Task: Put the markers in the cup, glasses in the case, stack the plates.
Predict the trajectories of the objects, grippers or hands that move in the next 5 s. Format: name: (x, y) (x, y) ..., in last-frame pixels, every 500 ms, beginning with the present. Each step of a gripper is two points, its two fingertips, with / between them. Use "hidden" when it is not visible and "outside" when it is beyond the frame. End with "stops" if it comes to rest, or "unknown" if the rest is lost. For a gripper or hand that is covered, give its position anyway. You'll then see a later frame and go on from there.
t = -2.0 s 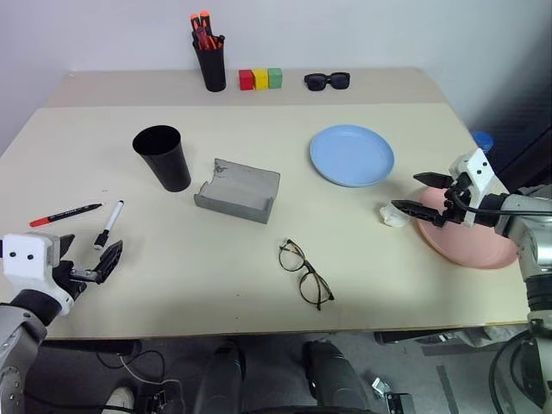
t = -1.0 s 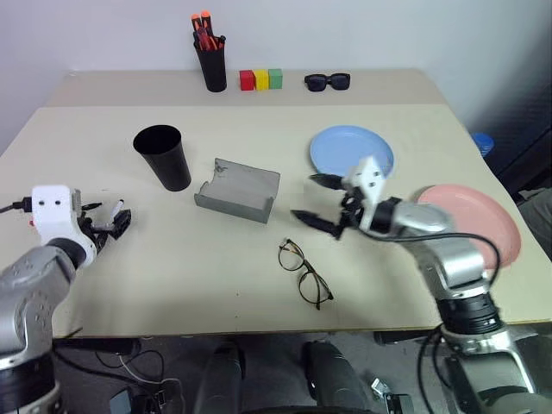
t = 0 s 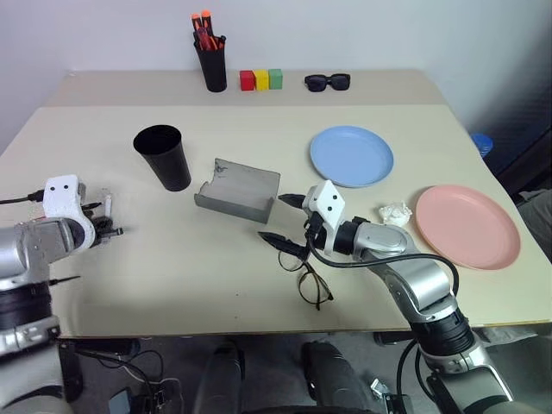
white marker with black cap: (107, 213) (92, 86) (147, 82) (158, 85) hidden (179, 160) stops
black marker with red cap: (66, 215) (71, 208) (72, 207) (72, 207) (72, 207) hidden (72, 207) (73, 203) (63, 201) (102, 45) (131, 62)
left gripper: (100, 222)/(109, 223) (94, 99)/(101, 99) (147, 94)/(154, 92) (159, 97)/(166, 95) (145, 102)/(179, 98) (30, 173)/(66, 152) (66, 213)/(80, 193) (72, 208)/(77, 199) (66, 204)/(69, 199) (108, 64)/(115, 62) (138, 86)/(145, 85)
right gripper: (278, 197)/(257, 233) (262, 178)/(240, 216) (275, 147)/(248, 179) (279, 137)/(248, 167) (277, 137)/(247, 168) (275, 139)/(245, 170) (270, 142)/(241, 174) (270, 147)/(242, 179) (269, 148)/(241, 179) (273, 145)/(244, 176) (281, 140)/(252, 170)

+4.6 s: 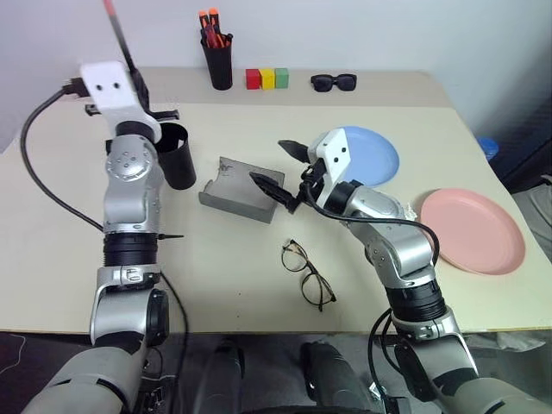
black marker with red cap: (123, 45) (133, 66) (142, 85) (147, 95) hidden hidden hidden (177, 158) (173, 158) (161, 164) (161, 164)
black cup: (170, 155) (170, 155) (170, 155) (170, 155) (170, 155) (170, 155) (170, 155) (165, 156) (162, 157) (150, 160) (150, 160)
gray glasses case: (244, 190) (244, 190) (244, 190) (244, 190) (244, 190) (244, 190) (244, 190) (240, 190) (230, 189) (234, 210) (222, 239)
left gripper: (131, 70)/(138, 68) (140, 90)/(147, 89) (148, 109)/(154, 107) (153, 119)/(159, 117) (164, 119)/(179, 123) (179, 109)/(208, 123) (195, 100)/(237, 123) (222, 185)/(240, 211) (230, 206)/(235, 211) (231, 227)/(235, 233) (215, 260)/(219, 267)
right gripper: (278, 142)/(249, 173) (282, 139)/(253, 170) (285, 137)/(255, 167) (285, 137)/(255, 167) (290, 142)/(263, 175) (298, 151)/(275, 186) (307, 160)/(287, 198) (327, 207)/(317, 248) (341, 215)/(331, 256) (335, 209)/(325, 252) (327, 219)/(317, 260)

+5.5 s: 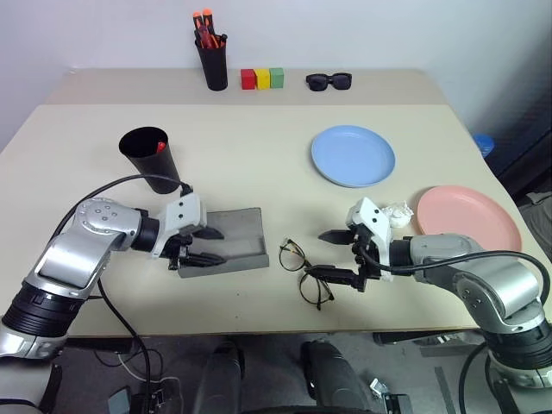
gray glasses case: (224, 242) (224, 242) (224, 242) (221, 244) (219, 246) (218, 248) (222, 245) (221, 247) (221, 254) stops
tortoiseshell eyeglasses: (306, 274) (306, 274) (306, 268) (245, 225) (221, 238) (220, 252) (226, 246) (224, 247) (224, 249) hidden hidden
left gripper: (224, 236)/(227, 260) (207, 240)/(216, 265) (204, 241)/(215, 265) (141, 252)/(159, 269) (142, 254)/(160, 272) (151, 244)/(166, 258) (179, 201)/(182, 204) (215, 198)/(217, 200) (218, 227)/(220, 230) (224, 239)/(226, 243) (252, 222)/(254, 226)
right gripper: (317, 237)/(304, 270) (309, 254)/(293, 279) (304, 260)/(303, 265) (243, 223)/(243, 228) (220, 231)/(222, 241) (222, 237)/(225, 253) (241, 220)/(242, 245) (273, 230)/(271, 253) (278, 224)/(274, 247) (291, 207)/(287, 226) (346, 176)/(339, 186)

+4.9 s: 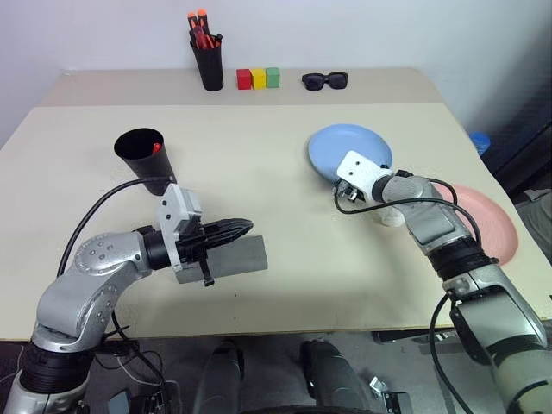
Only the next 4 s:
blue plate: (350, 155) (354, 153) (404, 182) (454, 211) (474, 224) (474, 225) (473, 225) stops
crumpled white tissue: (393, 213) (393, 213) (394, 213) (395, 214) (396, 214) (399, 213) (401, 205) (458, 223) (448, 226)
left gripper: (251, 222)/(254, 225) (255, 224)/(257, 228) (273, 225)/(275, 228) (290, 225)/(292, 228) (292, 224)/(294, 227) (263, 218)/(265, 222) (267, 219)/(269, 223) (260, 215)/(262, 218) (176, 213)/(179, 216)
right gripper: (345, 176)/(336, 187) (352, 174)/(348, 182) (397, 200)/(390, 213) (442, 226)/(433, 244) (455, 227)/(442, 249) (399, 204)/(386, 222) (400, 206)/(392, 212) (467, 204)/(450, 222) (414, 178)/(393, 200)

